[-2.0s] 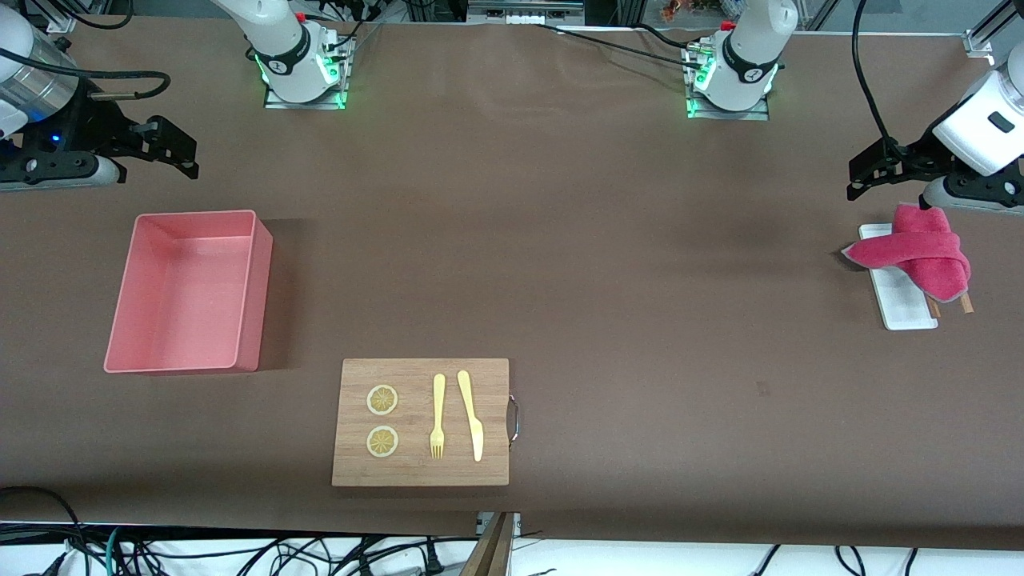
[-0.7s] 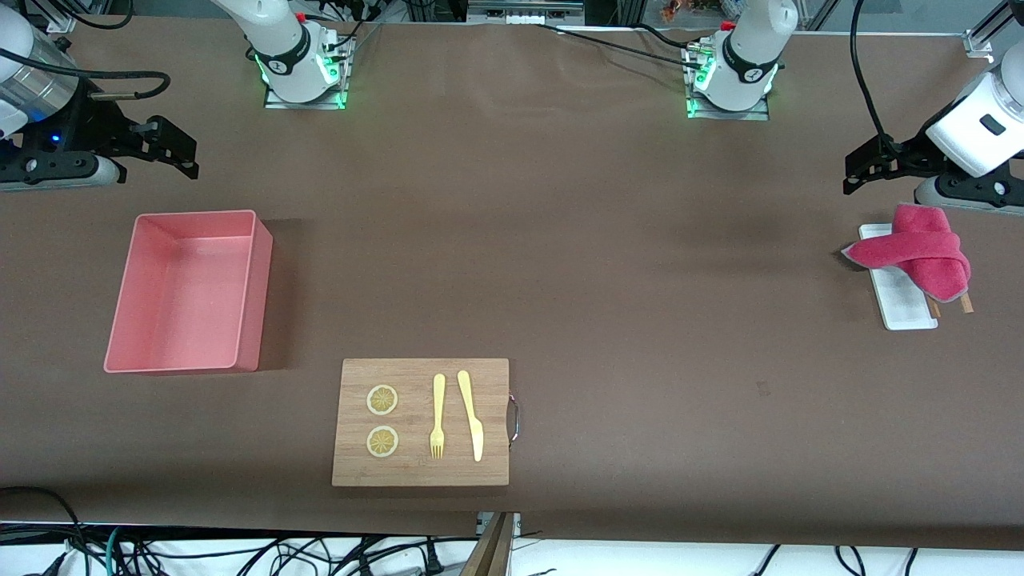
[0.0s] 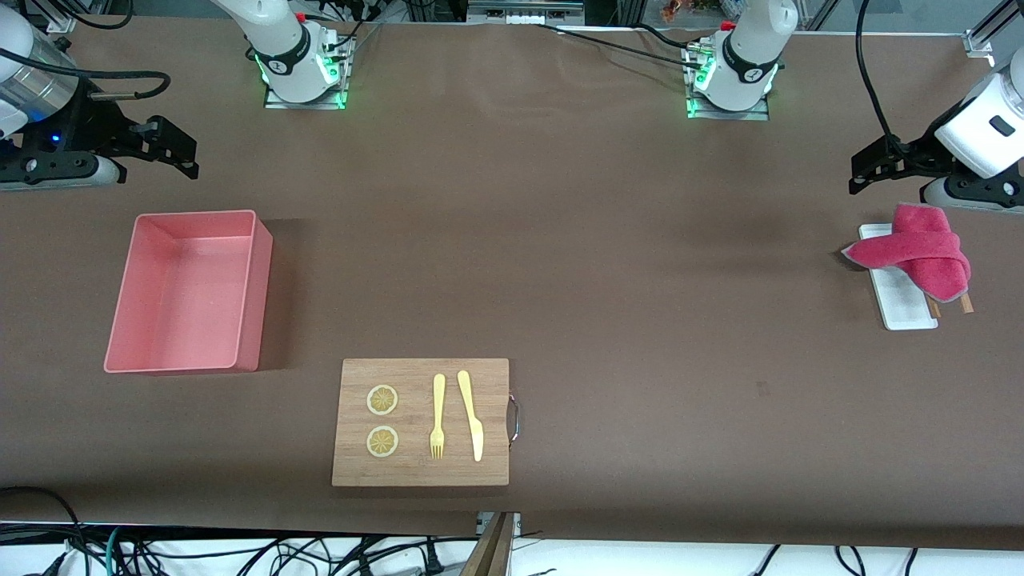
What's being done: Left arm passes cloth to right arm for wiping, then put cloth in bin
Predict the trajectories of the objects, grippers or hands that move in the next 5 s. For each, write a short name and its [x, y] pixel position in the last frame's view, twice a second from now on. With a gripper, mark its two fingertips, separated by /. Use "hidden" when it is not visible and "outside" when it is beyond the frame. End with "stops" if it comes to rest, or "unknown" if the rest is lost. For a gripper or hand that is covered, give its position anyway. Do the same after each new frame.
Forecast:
pink cloth: [917, 251] [917, 251] [917, 251] [917, 251] [917, 251] [917, 251] [917, 251] [915, 248] [920, 250] [873, 282] [765, 270]
robot's left gripper: [853, 188]/[919, 195] [860, 180]/[924, 190] [899, 189]/[956, 211] [935, 209]/[979, 243] [936, 260]/[964, 301] [939, 270]/[963, 312] [933, 281]/[946, 306] [946, 296]/[946, 297] [960, 276]/[960, 277] [935, 251]/[936, 252] [802, 232]/[802, 233]
robot's right gripper: [127, 177]/[193, 173] [127, 177]/[192, 173] [127, 177]/[193, 173] [127, 177]/[193, 173] [127, 177]/[193, 173] [125, 177]/[190, 173] [118, 177]/[184, 174] [119, 176]/[184, 173] [118, 176]/[184, 174] [119, 178]/[185, 175] [147, 201]/[207, 195]

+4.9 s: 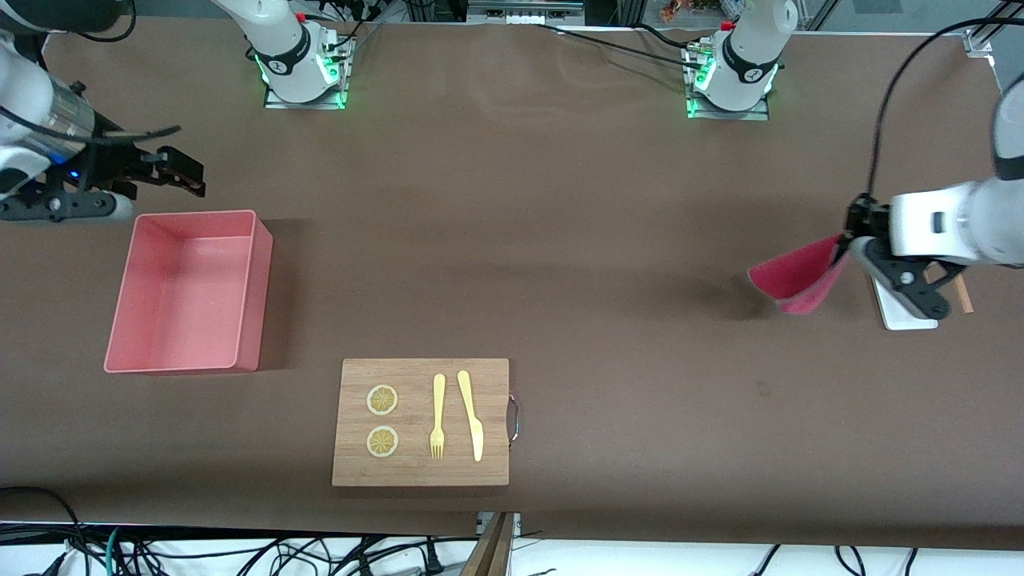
pink cloth: [800, 277] [642, 247] [562, 257] [502, 259] [453, 255] [433, 251] [445, 260] [409, 287] [361, 275] [315, 258] [306, 268]
robot's left gripper: [840, 239]/[841, 239] [670, 206]/[671, 207] [543, 206]/[544, 206] [465, 215]/[466, 215] [416, 206]/[417, 206] [418, 211]/[419, 211] [419, 212]/[420, 213] [429, 224]/[450, 228] [529, 245]/[579, 255] [621, 267]/[672, 286] [689, 233]/[751, 257]
robot's right gripper: [138, 194]/[200, 191] [192, 171]/[239, 137] [279, 197]/[302, 138] [371, 251]/[386, 193] [420, 262]/[430, 209] [426, 268]/[438, 217] [450, 262]/[455, 239] [421, 273]/[421, 272] [372, 258]/[373, 257] [312, 240]/[313, 239] [300, 256]/[301, 256]

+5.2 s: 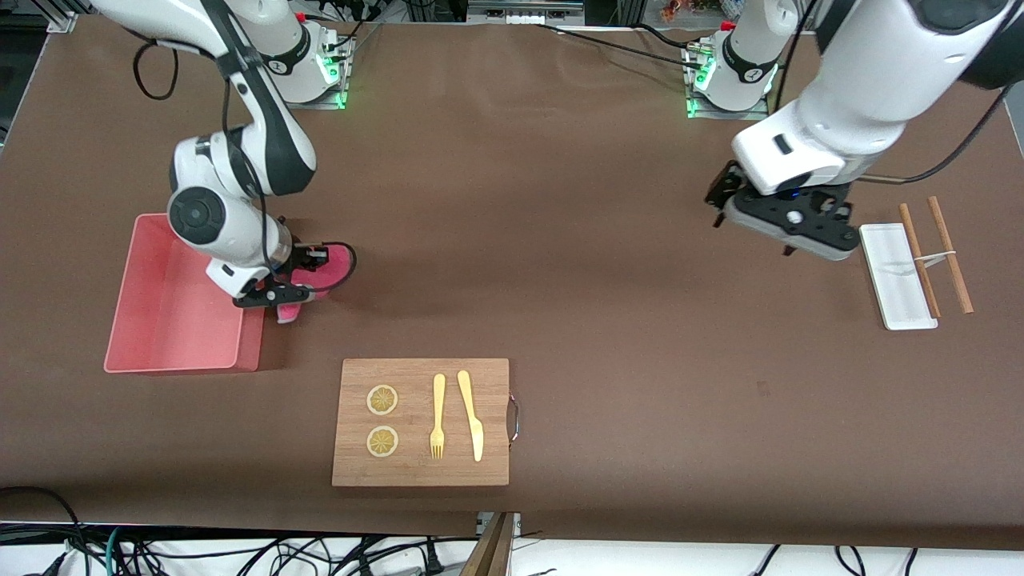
pink cloth: [309, 275] [347, 281] [406, 279] [479, 269] [437, 276] [364, 277] [310, 277] [262, 271] [214, 265] [202, 272] [220, 290]
robot's left gripper: [722, 222]/[786, 247] [809, 196]/[876, 214] [815, 192]/[878, 205] [848, 170]/[909, 178] [870, 153]/[934, 160] [897, 174]/[963, 178] [904, 180]/[972, 183] [854, 183]/[923, 185] stops
robot's right gripper: [310, 268]/[311, 268] [350, 282]/[351, 282] [421, 265]/[422, 265] [483, 266]/[484, 266] [424, 283]/[424, 284] [343, 283]/[344, 283] [295, 285]/[296, 285] [216, 253]/[217, 253] [158, 236]/[159, 235] [178, 275]/[193, 270] [143, 261]/[194, 250]

